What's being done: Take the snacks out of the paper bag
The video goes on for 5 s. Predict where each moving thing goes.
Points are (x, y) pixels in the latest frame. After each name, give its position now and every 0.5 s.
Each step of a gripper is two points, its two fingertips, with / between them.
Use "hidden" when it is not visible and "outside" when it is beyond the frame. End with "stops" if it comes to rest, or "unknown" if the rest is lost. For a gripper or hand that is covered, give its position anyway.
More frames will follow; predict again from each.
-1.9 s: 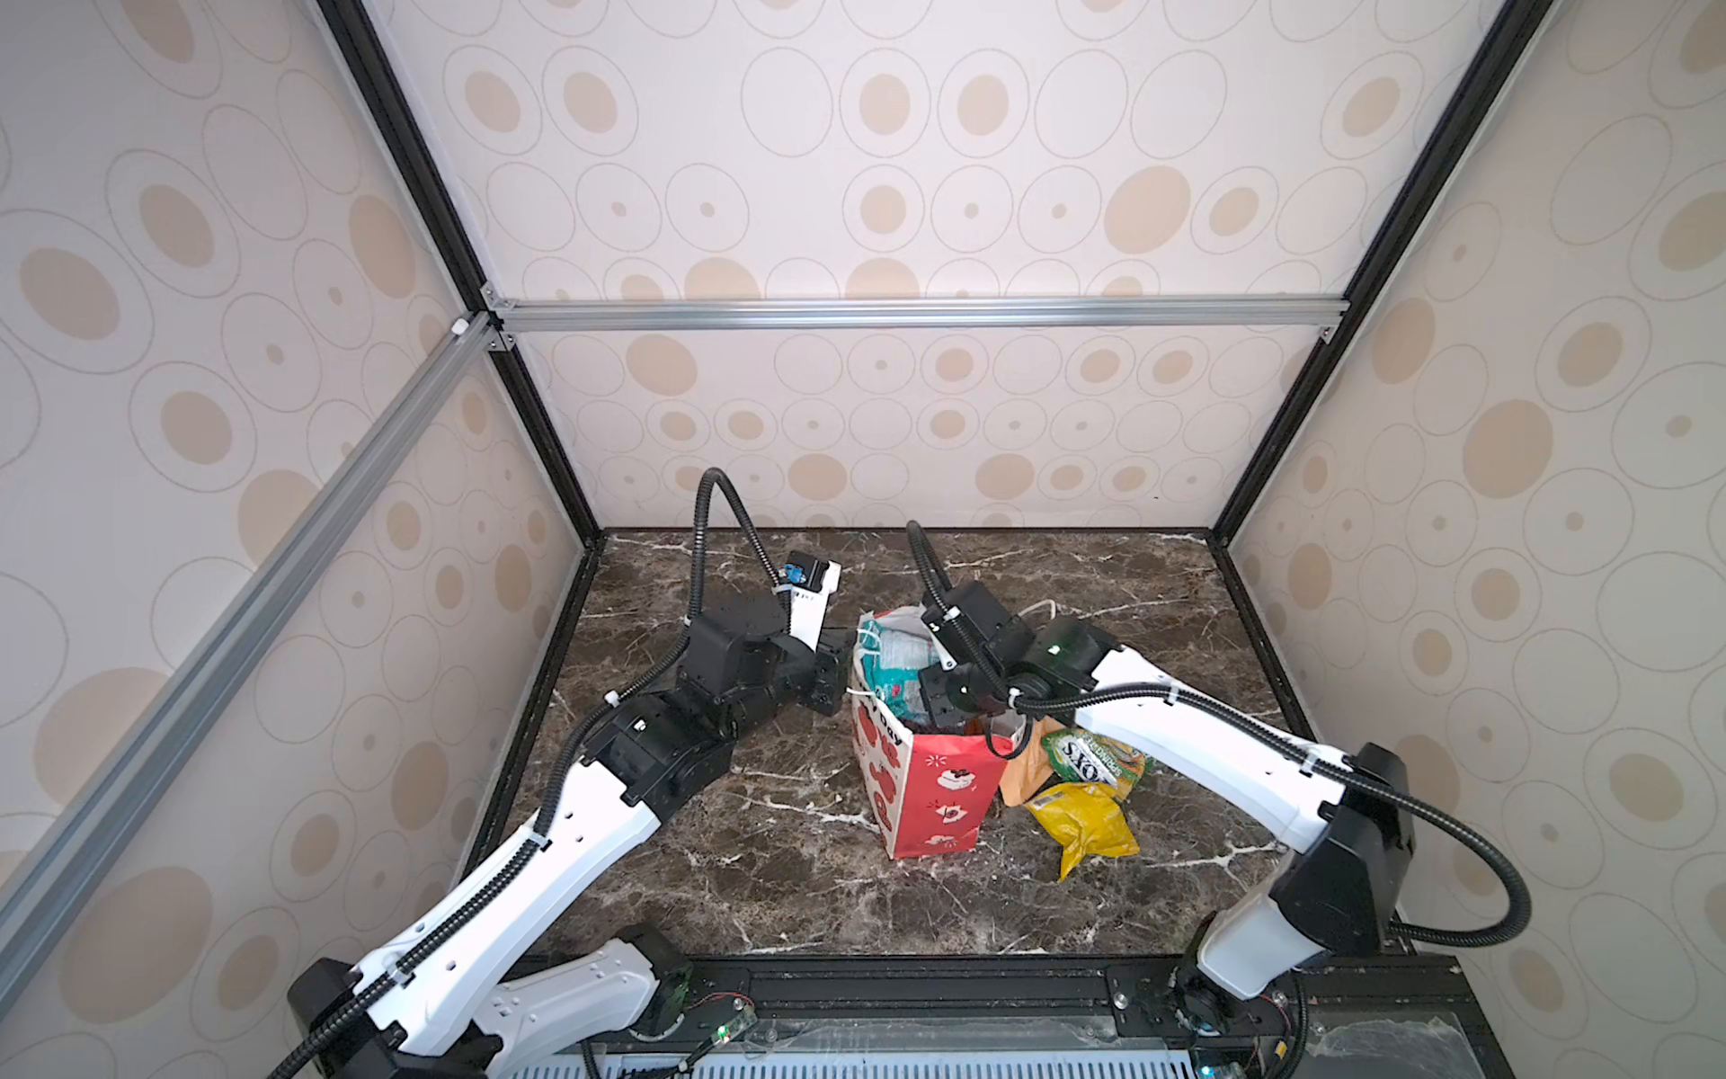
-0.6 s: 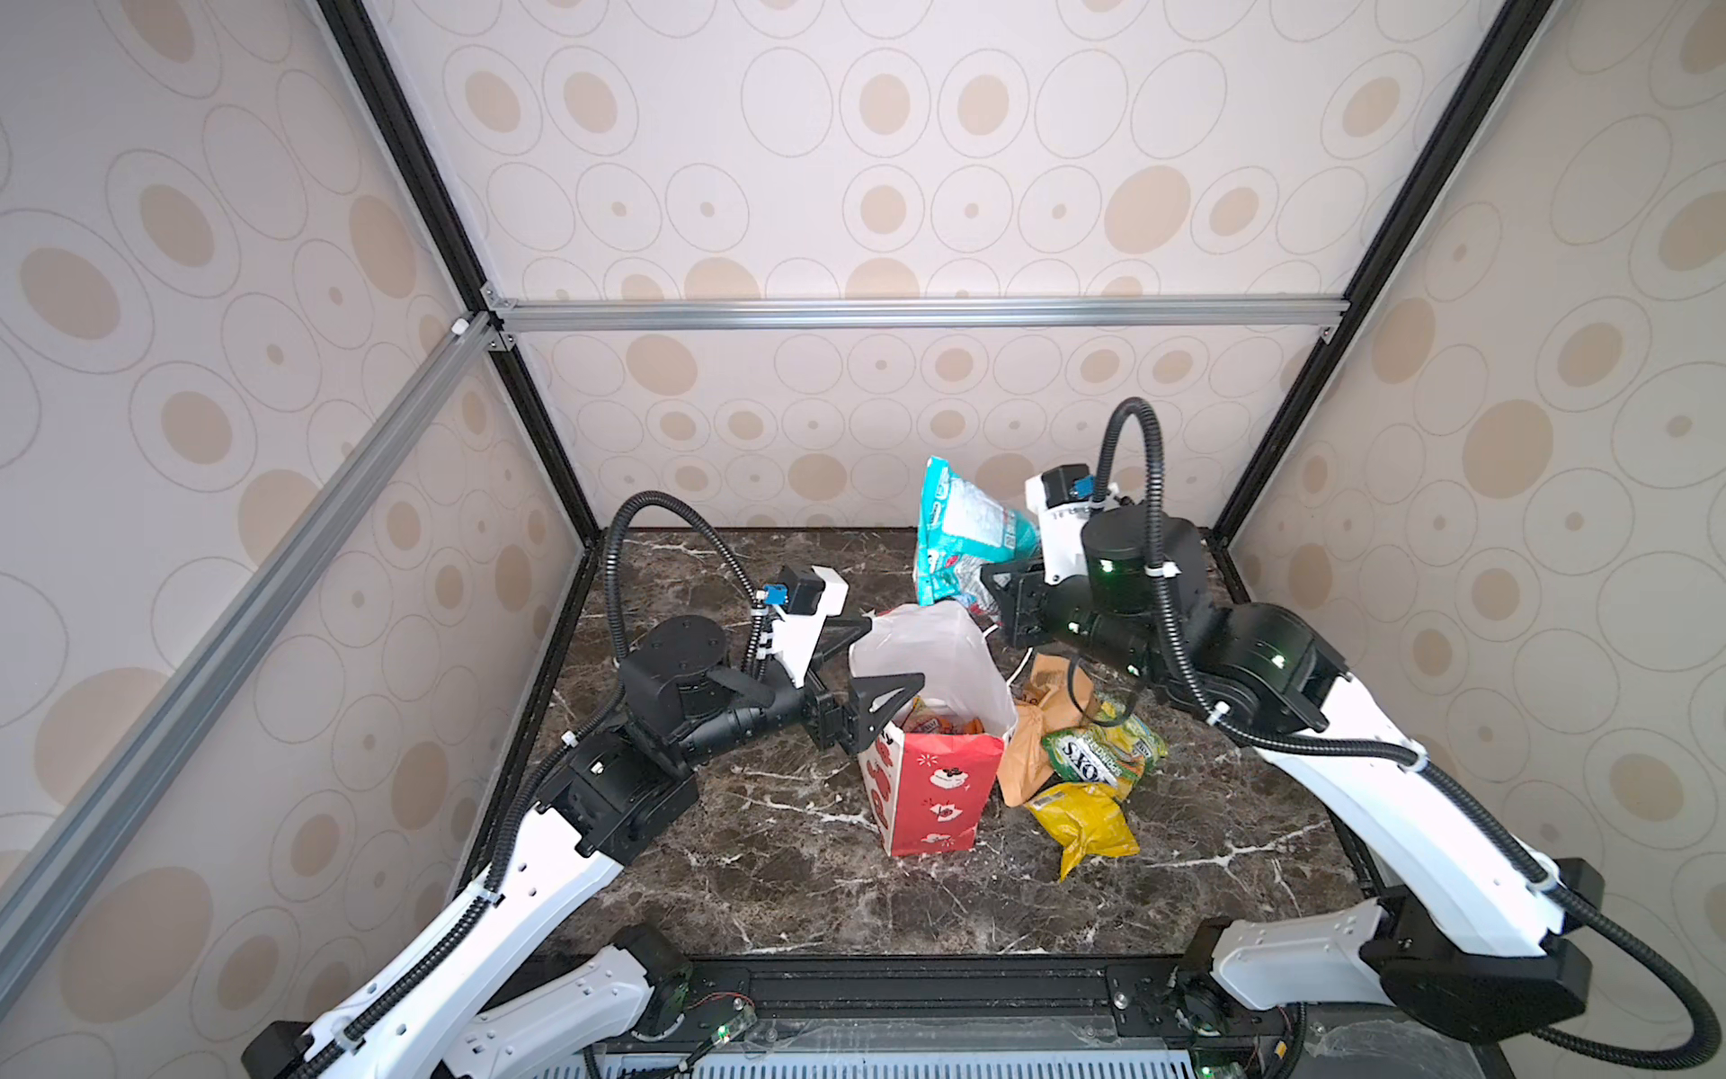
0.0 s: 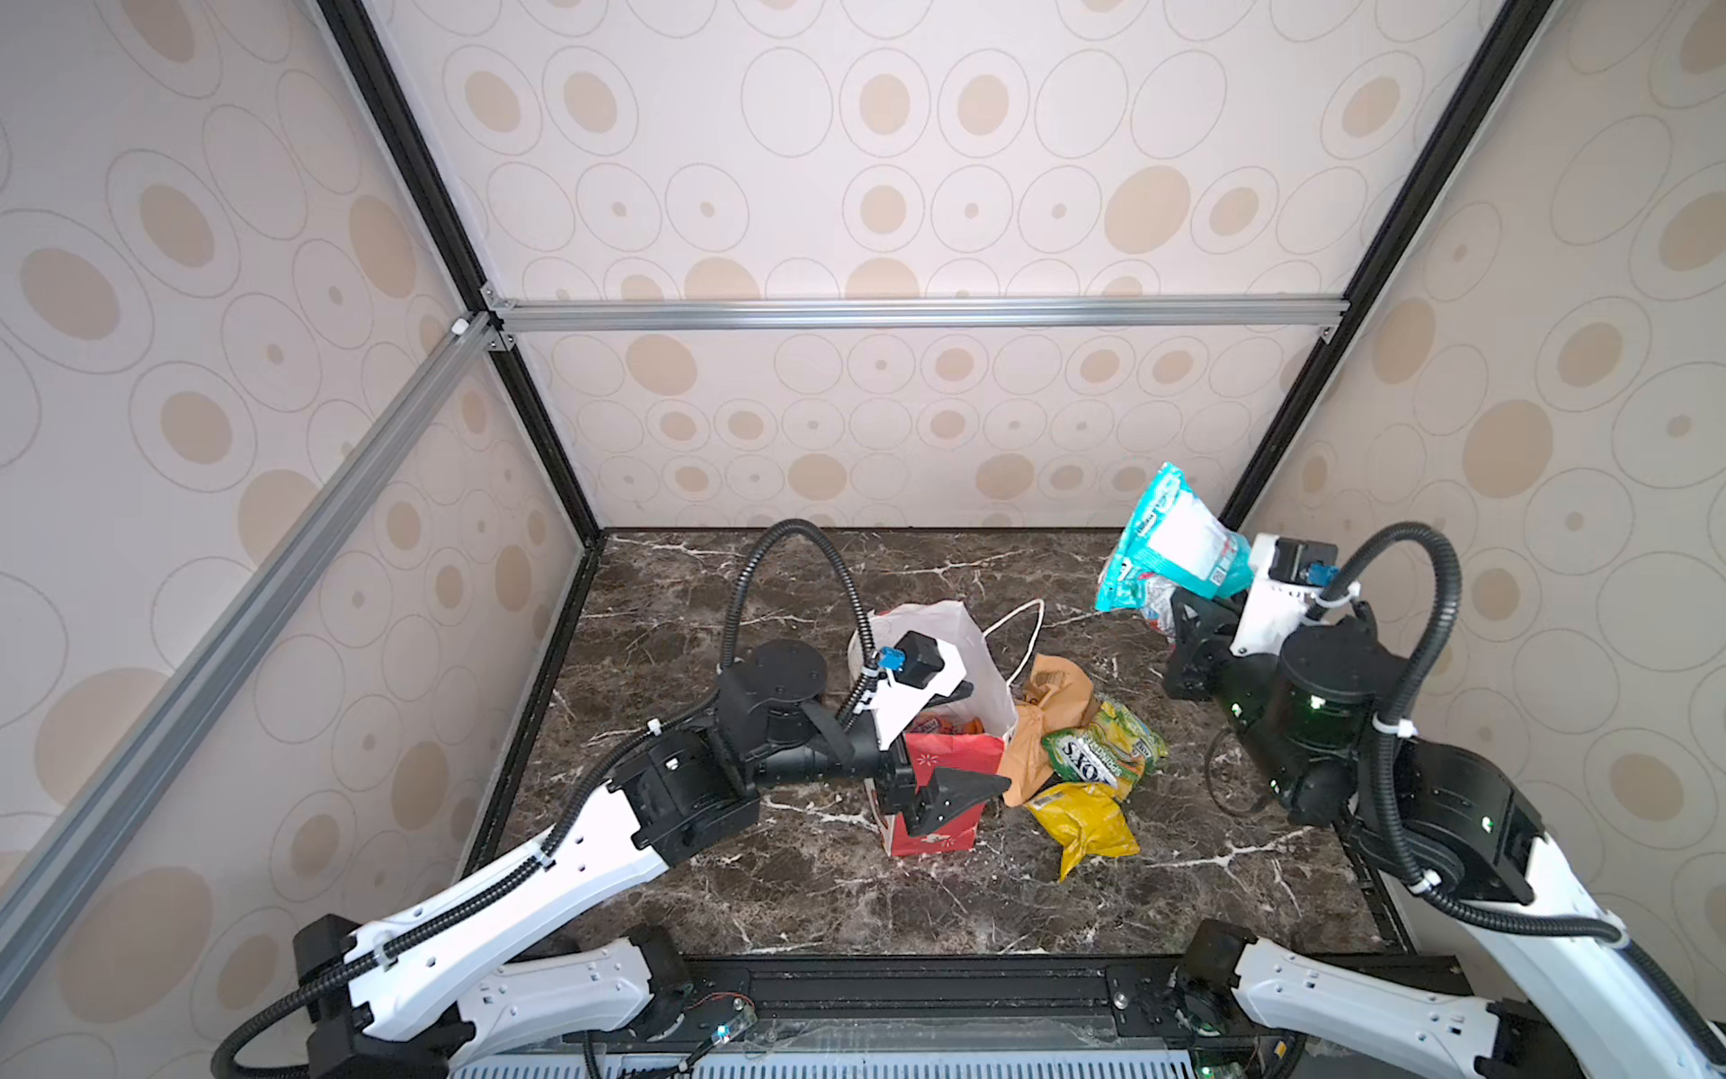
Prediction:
teal snack packet: (1170, 550) (1188, 667) (1175, 727) (1159, 783) (1160, 818) stops
robot's left gripper: (975, 696)/(1007, 786) (996, 708)/(1034, 800) (976, 699)/(1021, 785) (970, 692)/(1018, 776) (902, 636)/(974, 697) (839, 600)/(910, 626) (833, 620)/(857, 626) (834, 629)/(844, 632) stops
robot's right gripper: (1175, 594)/(1186, 596) (1212, 717)/(1222, 721) (1145, 797)/(1160, 805) (1118, 745)/(1183, 784) (1075, 630)/(1125, 665) (929, 609)/(984, 600) (904, 665)/(962, 650) (893, 695)/(938, 681) (880, 740)/(923, 721) (880, 769)/(927, 745) (879, 795)/(922, 776)

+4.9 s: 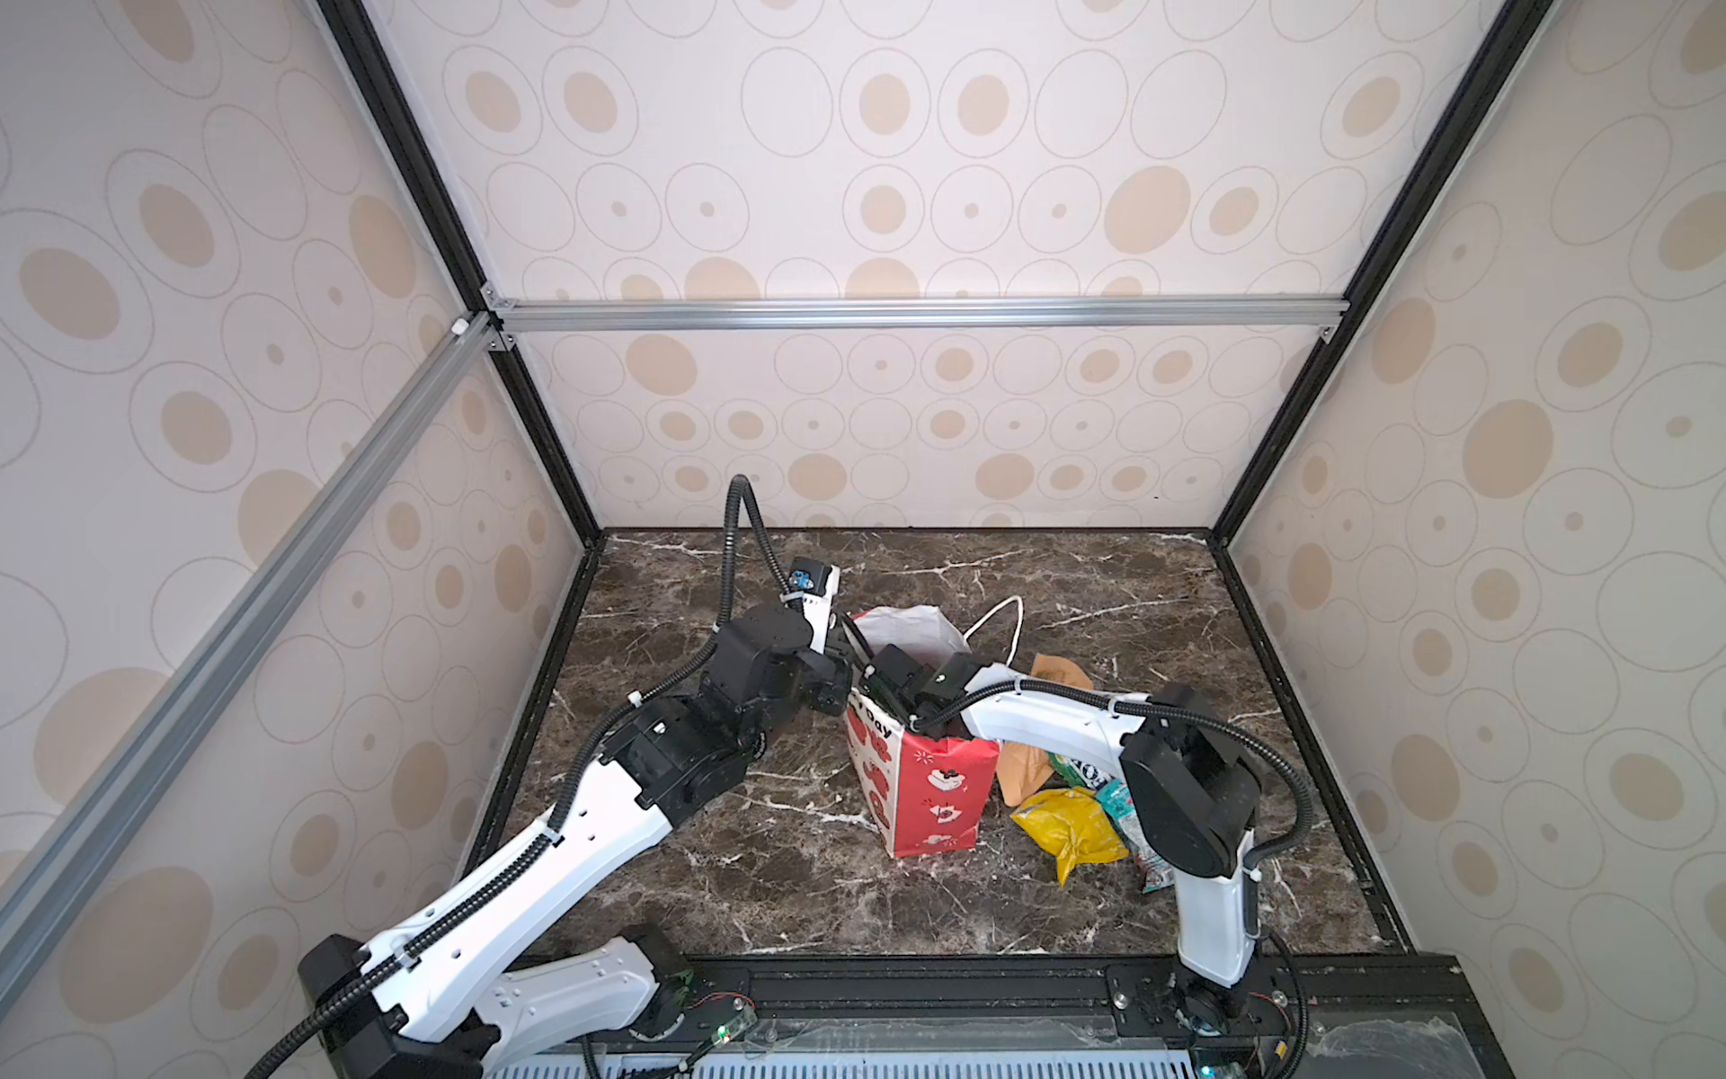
red paper bag: (920, 734) (920, 736) (924, 740) (923, 746) (922, 747) (916, 746) (890, 736) (872, 730) (868, 728) stops
green and red snack packet: hidden hidden hidden (952, 745) (960, 718) (964, 696) (1015, 666) (1066, 727) (1013, 760) (968, 784) (950, 815)
robot's left gripper: (836, 632)/(840, 633) (837, 632)/(841, 633) (836, 633)/(840, 634) (836, 633)/(839, 633) (835, 632)/(838, 633) (826, 623)/(829, 624) (781, 603)/(785, 604) (768, 617)/(777, 618) (752, 613)/(813, 626) (749, 617)/(820, 634) (751, 617)/(823, 636)
robot's right gripper: (879, 795)/(923, 776) (899, 787)/(903, 785) (902, 773)/(903, 772) (906, 719)/(907, 719) (933, 656)/(934, 656) (930, 623)/(932, 623) (1011, 577)/(1012, 577) (1082, 646)/(1084, 646) (993, 691)/(995, 691) (950, 721)/(952, 721) (942, 729)/(968, 729)

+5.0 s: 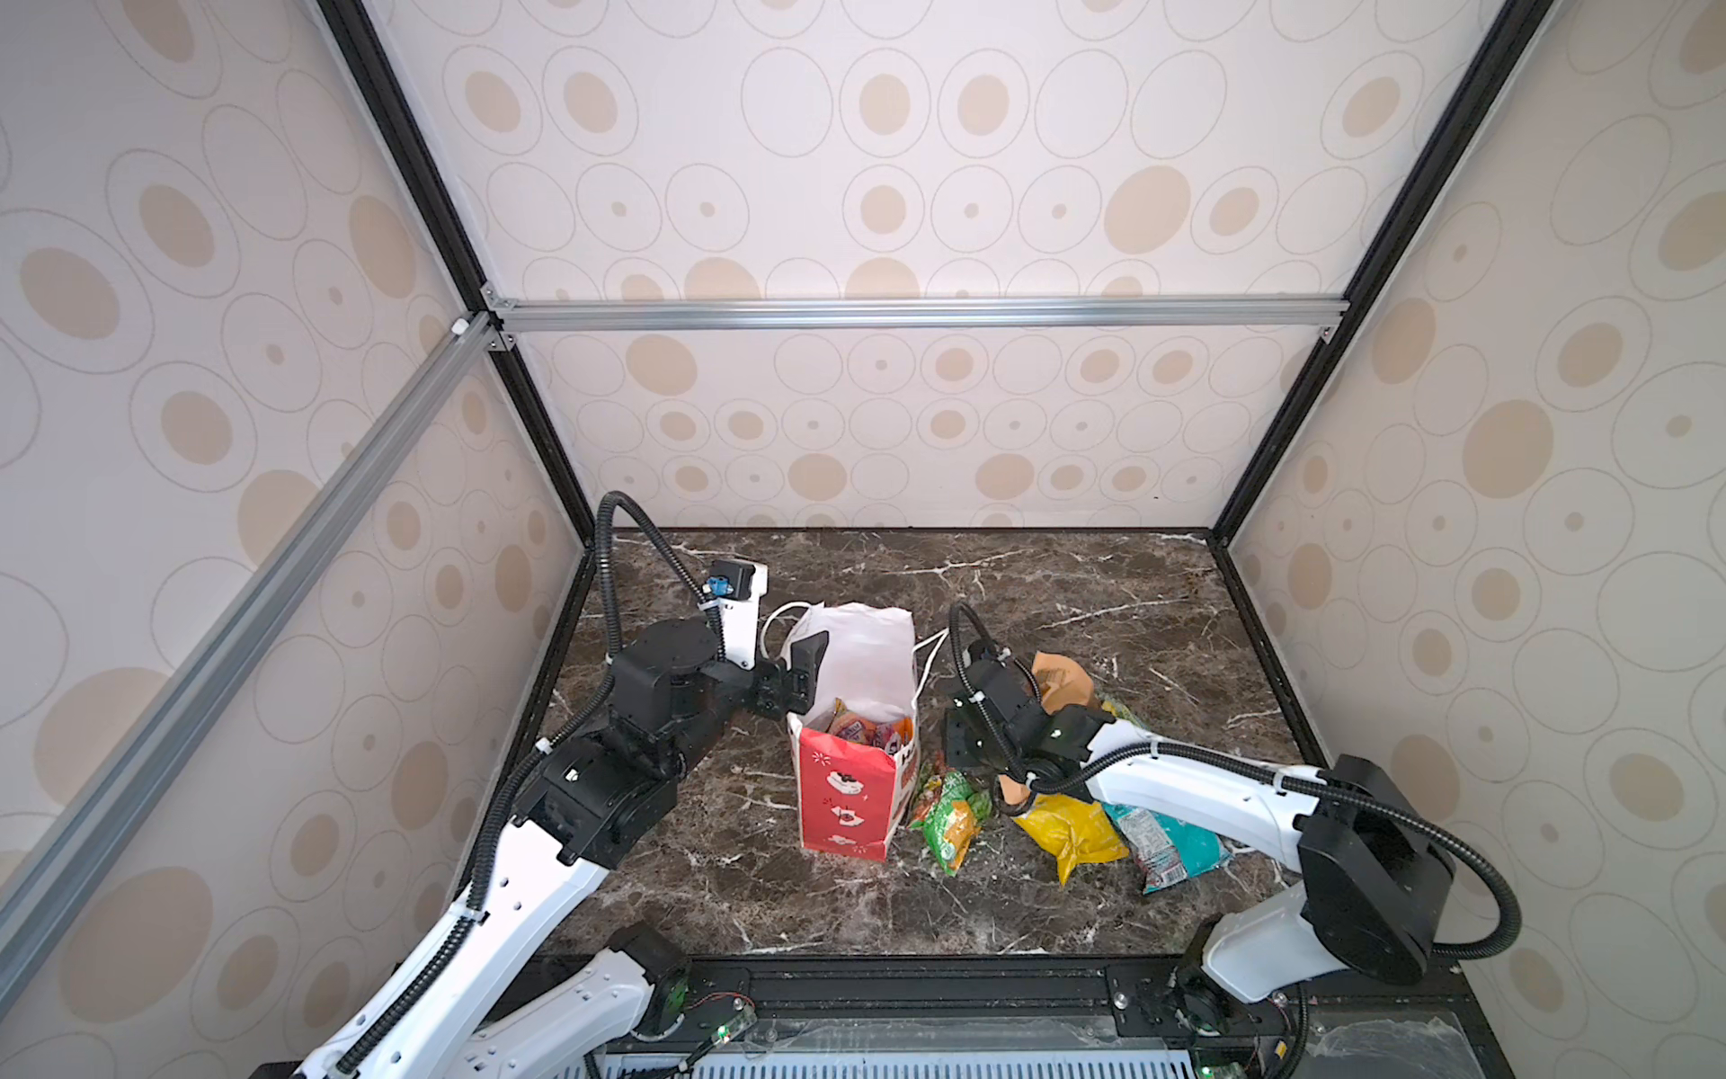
robot's left gripper: (751, 617)/(823, 635) (751, 613)/(825, 633) (758, 618)/(827, 636) (776, 632)/(830, 646) (763, 632)/(793, 637) (772, 632)/(776, 632) (773, 631)/(776, 631) (759, 631)/(762, 631) stops
robot's right gripper: (943, 727)/(970, 727) (963, 671)/(1027, 672) (980, 596)/(1042, 590) (837, 622)/(896, 596) (830, 664)/(879, 637) (813, 696)/(861, 667) (797, 629)/(842, 603) (804, 663)/(844, 640) (825, 729)/(859, 706) (829, 730)/(864, 707) (853, 723)/(888, 699)

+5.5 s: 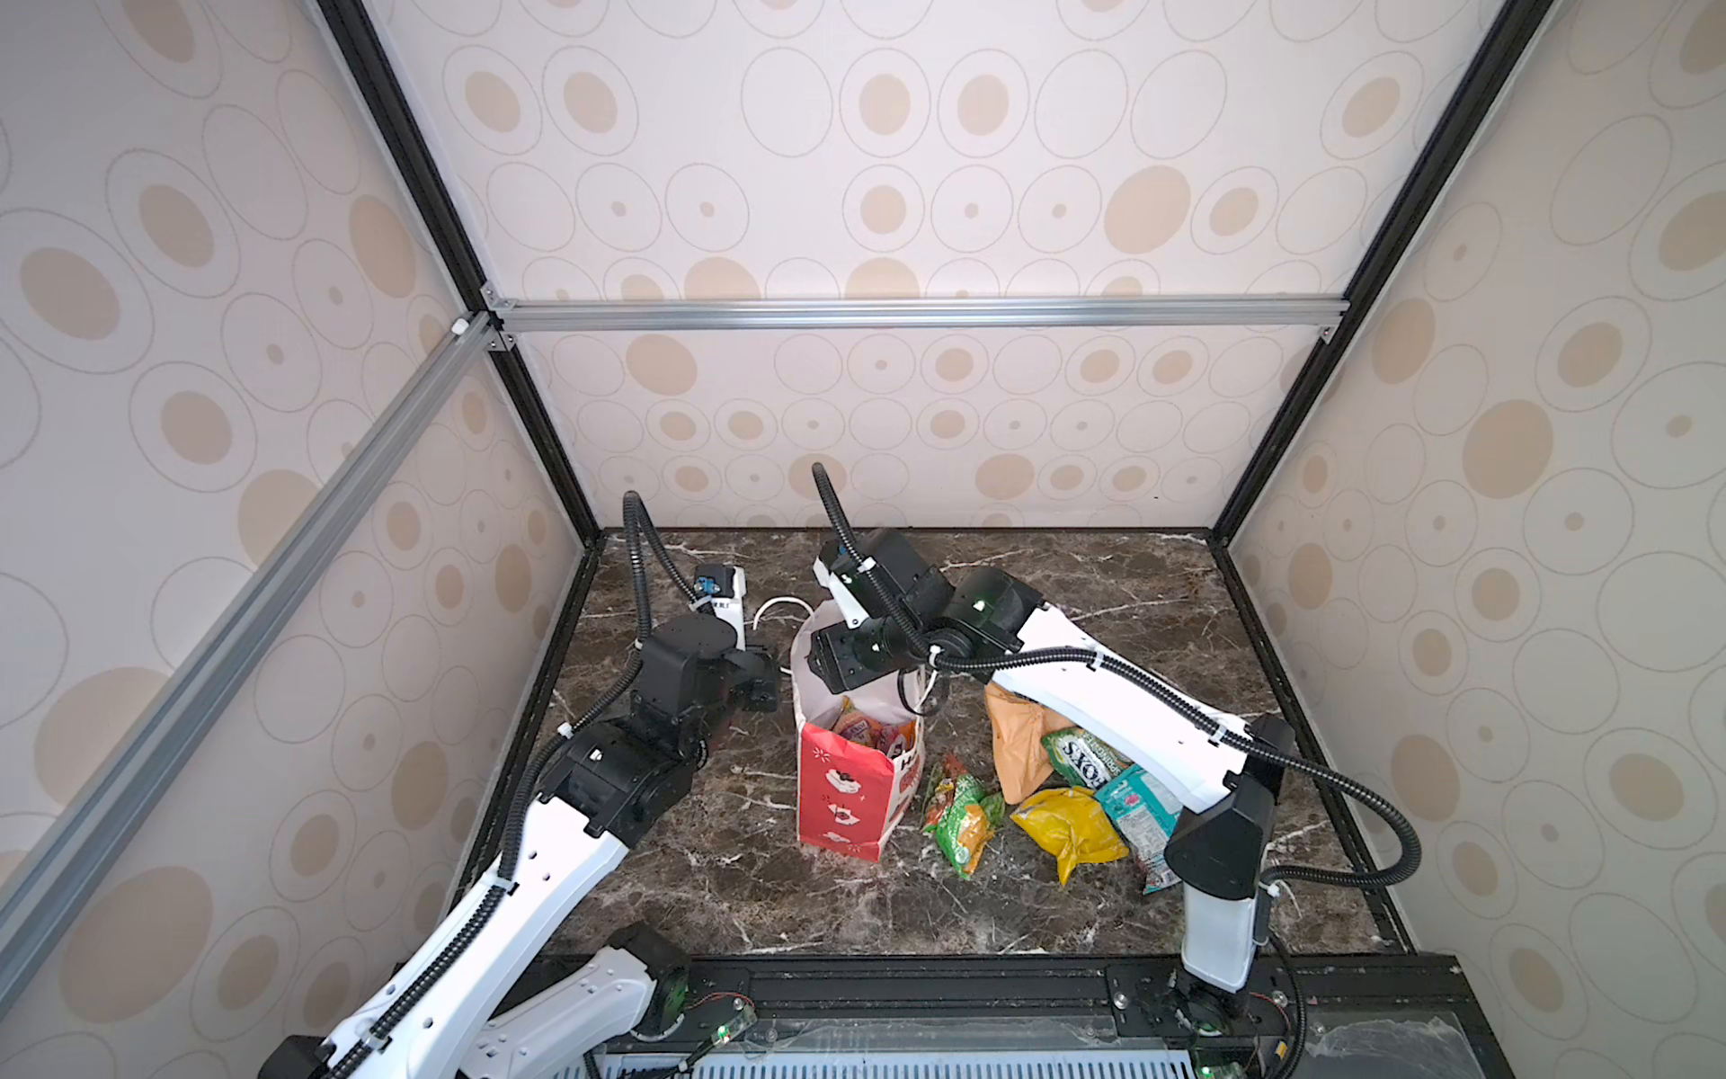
robot's right gripper: (810, 666)/(851, 650) (817, 702)/(862, 696) (831, 721)/(874, 712) (832, 753)/(878, 744) (837, 778)/(890, 770) (846, 788)/(903, 773) (854, 842)/(905, 823) (876, 834)/(878, 833) (868, 784)/(869, 784) (861, 695)/(863, 695) (863, 642)/(867, 641)

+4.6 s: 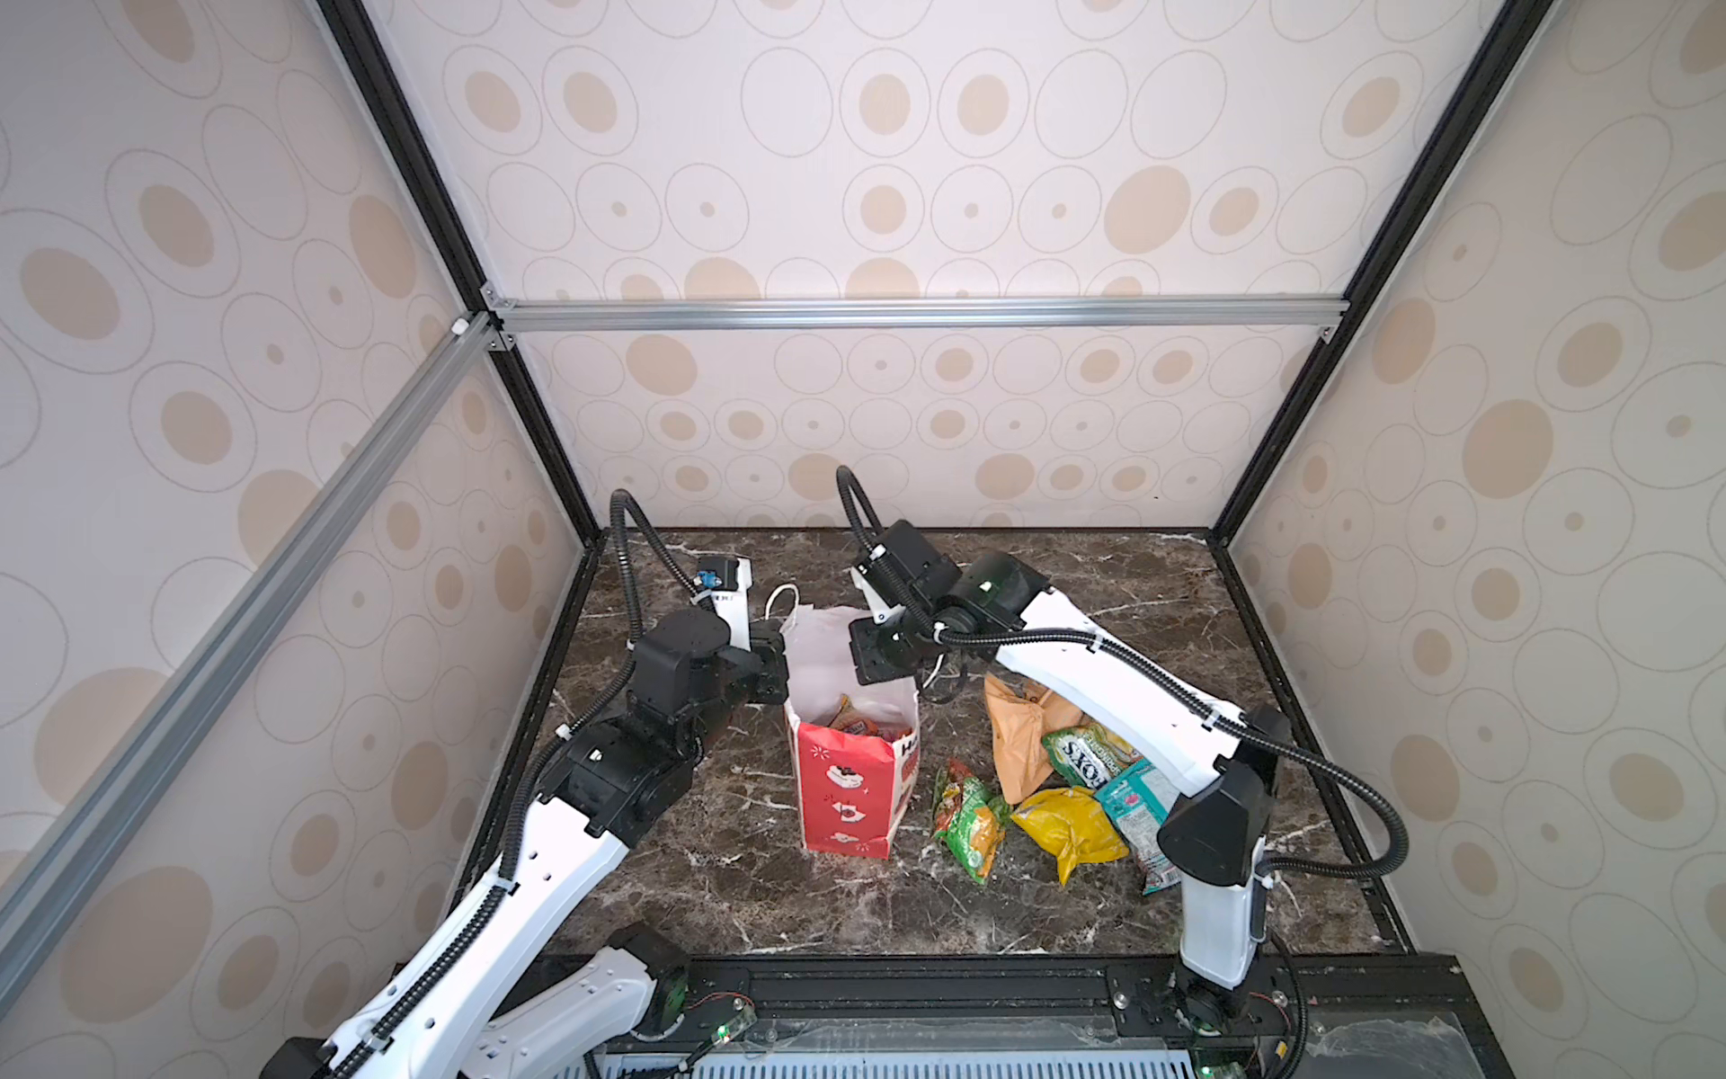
red paper bag: (852, 731) (854, 730) (861, 734) (851, 727) (806, 691) (809, 672) (801, 666) (796, 664) (801, 666) (813, 662) (826, 657)
robot's left gripper: (772, 624)/(774, 624) (781, 612)/(784, 612) (794, 597)/(796, 598) (795, 597)/(798, 597) (797, 593)/(800, 593) (785, 594)/(801, 597) (735, 609)/(787, 621) (775, 620)/(796, 625) (788, 628)/(791, 629) (798, 632)/(800, 633) (825, 630)/(827, 630)
robot's right gripper: (864, 664)/(865, 664) (841, 654)/(865, 651) (816, 720)/(856, 708) (805, 750)/(850, 742) (798, 686)/(843, 685) (793, 726)/(837, 723) (797, 688)/(841, 690) (797, 675)/(841, 679) (788, 652)/(830, 657) (787, 675)/(836, 680) (803, 640)/(849, 658)

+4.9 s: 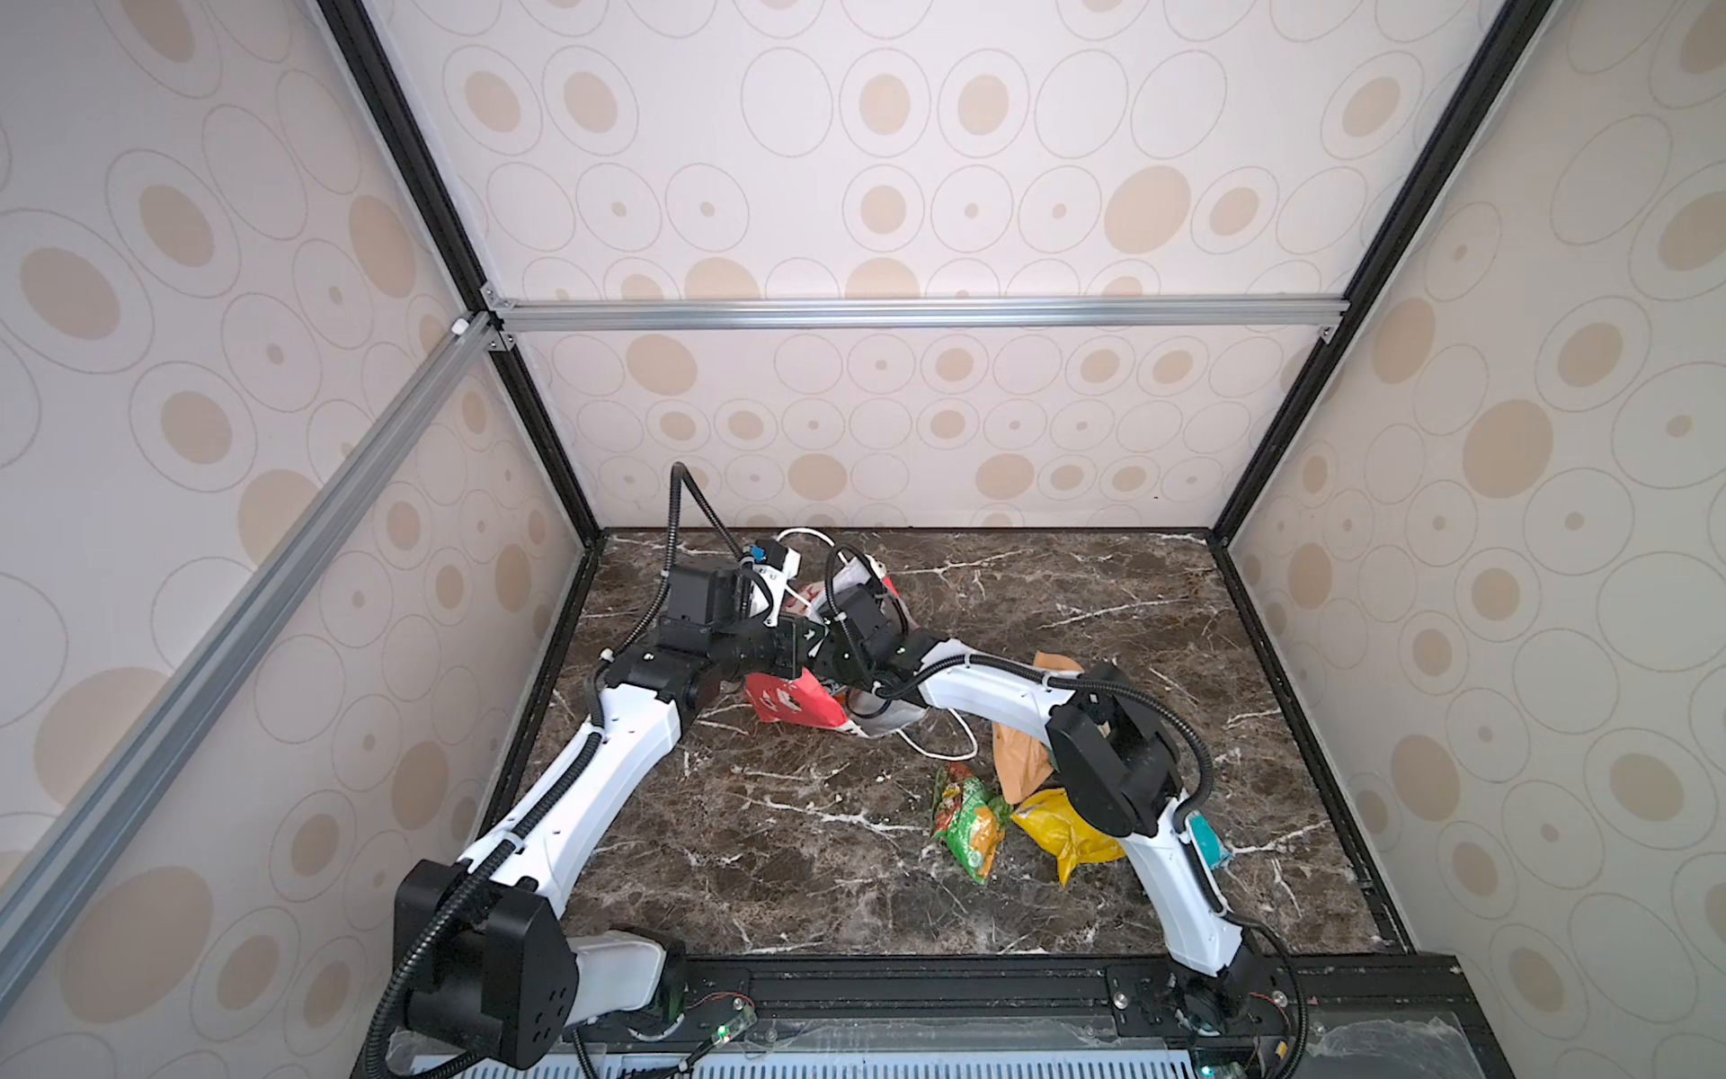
red paper bag: (825, 658) (828, 654) (832, 650) (845, 652) (855, 650) (845, 655) (850, 661) (841, 666) (839, 658) (849, 654) (860, 650)
robot's left gripper: (823, 632)/(825, 632) (819, 632)/(821, 632) (818, 634)/(820, 634) (821, 630)/(823, 630) (823, 630)/(825, 630) (820, 630)/(822, 630) (822, 623)/(825, 623) (821, 614)/(823, 614) (822, 602)/(824, 602) (835, 604)/(838, 605) (843, 603)/(846, 604)
robot's right gripper: (801, 648)/(847, 665) (803, 639)/(842, 655) (824, 653)/(827, 654) (842, 667)/(842, 667) (841, 641)/(842, 641) (856, 601)/(857, 602) (847, 618)/(872, 624) (845, 640)/(882, 649) (866, 663)/(904, 667) (859, 657)/(899, 655) (825, 690)/(864, 673)

